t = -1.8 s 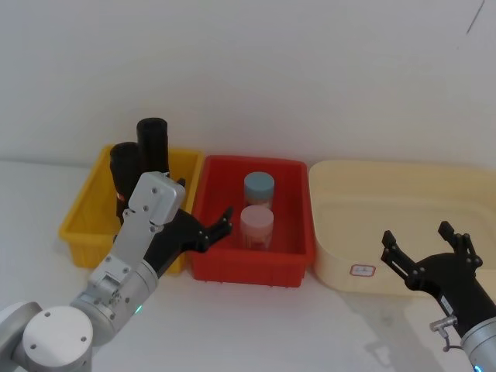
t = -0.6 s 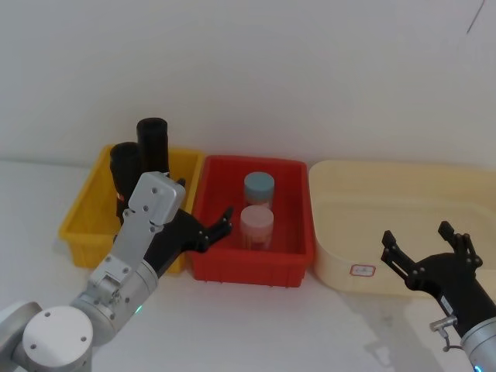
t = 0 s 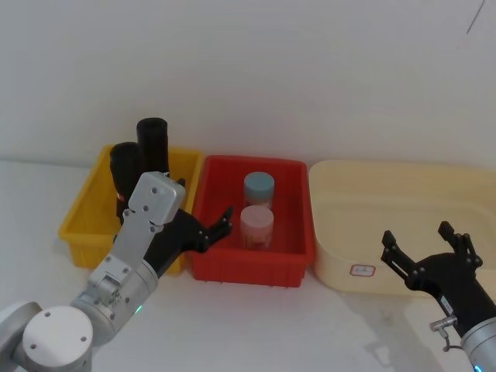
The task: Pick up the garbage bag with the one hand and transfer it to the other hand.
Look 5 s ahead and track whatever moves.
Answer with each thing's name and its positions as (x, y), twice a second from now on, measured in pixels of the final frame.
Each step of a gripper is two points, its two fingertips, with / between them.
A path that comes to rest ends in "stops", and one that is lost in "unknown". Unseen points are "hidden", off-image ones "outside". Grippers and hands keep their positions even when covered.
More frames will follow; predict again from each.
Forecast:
robot's left gripper: (187, 183)/(232, 212) (187, 184)/(232, 212) (187, 183)/(232, 212) (184, 177)/(230, 205) (154, 168)/(203, 195) (105, 173)/(155, 198) (56, 181)/(109, 201) (28, 191)/(82, 204) (50, 197)/(101, 213) (90, 202)/(138, 222) (106, 201)/(153, 223)

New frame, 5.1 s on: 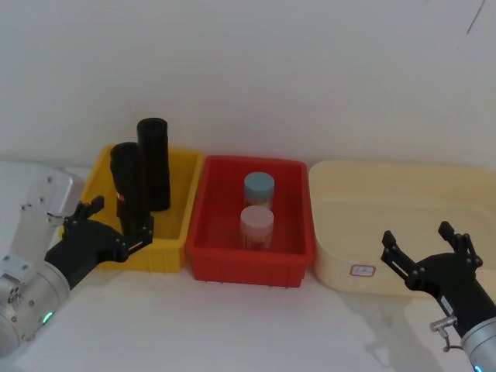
robot's left gripper: (106, 201)/(153, 223) (85, 195)/(134, 212) (87, 190)/(133, 205) (104, 185)/(145, 203) (108, 181)/(148, 199) (118, 180)/(156, 198) (124, 179)/(160, 197) (128, 180)/(159, 196) (136, 183)/(153, 192) stops
robot's right gripper: (387, 231)/(441, 221) (387, 231)/(441, 221) (387, 231)/(441, 221) (387, 231)/(441, 221) (387, 231)/(441, 221) (387, 231)/(441, 221) (387, 231)/(441, 221) (387, 231)/(441, 221) (387, 231)/(441, 221) (359, 224)/(411, 209) (296, 202)/(342, 182)

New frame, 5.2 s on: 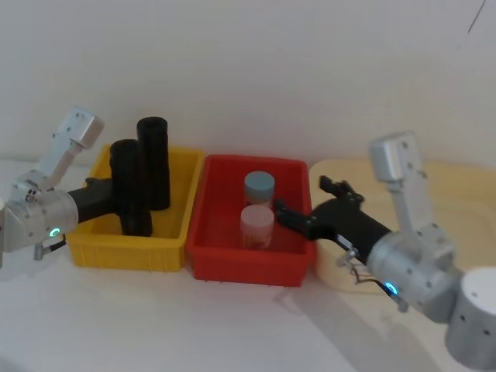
pink-lidded toothpick jar: (257, 228) (257, 228) (257, 228) (257, 228) (258, 228) (259, 228) (259, 228) (265, 214) (289, 177) (344, 144) (410, 144)
robot's right gripper: (274, 197)/(320, 176) (241, 204)/(282, 183) (232, 220)/(271, 199) (239, 222)/(277, 201) (238, 230)/(273, 210) (242, 230)/(266, 216) (242, 231)/(266, 216) (246, 218)/(271, 203) (267, 172)/(295, 157) (325, 131)/(357, 121) (397, 128)/(433, 122)

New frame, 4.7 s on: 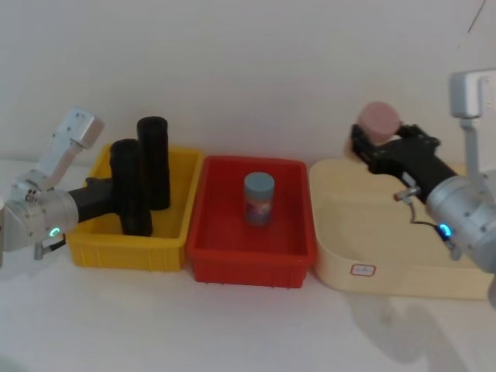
black garbage bag roll: (130, 188) (130, 188) (130, 188) (130, 188) (130, 188) (142, 176) (161, 154) (178, 127) (195, 100) (218, 96) (247, 108)
pink-lidded toothpick jar: (371, 133) (435, 151) (453, 188) (458, 226) (462, 241) stops
robot's left gripper: (137, 184)/(151, 191) (137, 184)/(151, 191) (137, 184)/(151, 191) (137, 184)/(151, 191) (137, 184)/(151, 191) (143, 179)/(157, 186) (167, 136)/(181, 144) (174, 91)/(188, 99) (202, 81)/(214, 89) (231, 86)/(242, 95) (268, 96)/(277, 106)
robot's right gripper: (358, 124)/(392, 116) (421, 137)/(458, 133) (442, 177)/(478, 174) (436, 193)/(481, 189) (432, 198)/(484, 194) (432, 200)/(484, 195) (432, 200)/(484, 195) (431, 195)/(484, 190) (417, 167)/(469, 159) (398, 133)/(450, 120) (379, 117)/(430, 103)

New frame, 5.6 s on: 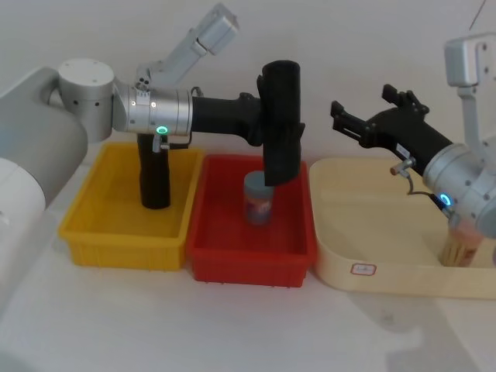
black garbage bag roll: (281, 122) (278, 125) (276, 127) (272, 130) (268, 132) (265, 132) stops
robot's left gripper: (298, 117)/(304, 130) (299, 123)/(305, 137) (293, 123)/(299, 136) (290, 125)/(296, 138) (285, 127)/(291, 140) (281, 126)/(287, 139) stops
robot's right gripper: (332, 101)/(382, 83) (311, 91)/(359, 72) (298, 96)/(342, 75) (282, 96)/(325, 73) (264, 98)/(307, 73) (251, 96)/(293, 72) (240, 94)/(281, 71) (230, 97)/(271, 75) (226, 98)/(266, 77) (219, 97)/(260, 74) (221, 92)/(251, 75)

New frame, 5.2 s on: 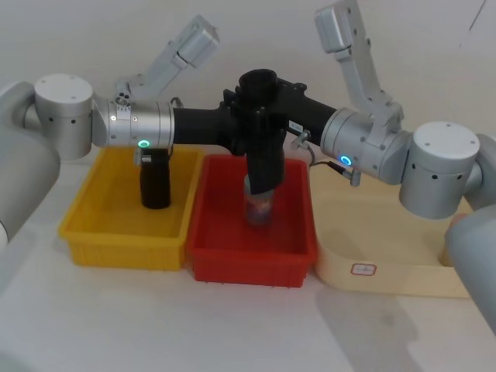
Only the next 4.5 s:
black garbage bag roll: (261, 131) (261, 131) (261, 131) (262, 131) (262, 131) (269, 129) (295, 129) (316, 152) (338, 174) (343, 190)
robot's left gripper: (279, 124)/(285, 138) (279, 125)/(285, 138) (279, 124)/(286, 138) (279, 124)/(286, 138) (277, 119)/(289, 144) (274, 115)/(291, 148) stops
robot's right gripper: (224, 90)/(248, 76) (225, 89)/(246, 76) (224, 89)/(246, 76) (224, 89)/(246, 76) (224, 89)/(246, 76) (229, 90)/(251, 76) (263, 83)/(286, 69) (325, 69)/(351, 57) (348, 68)/(375, 60) (343, 72)/(385, 60)

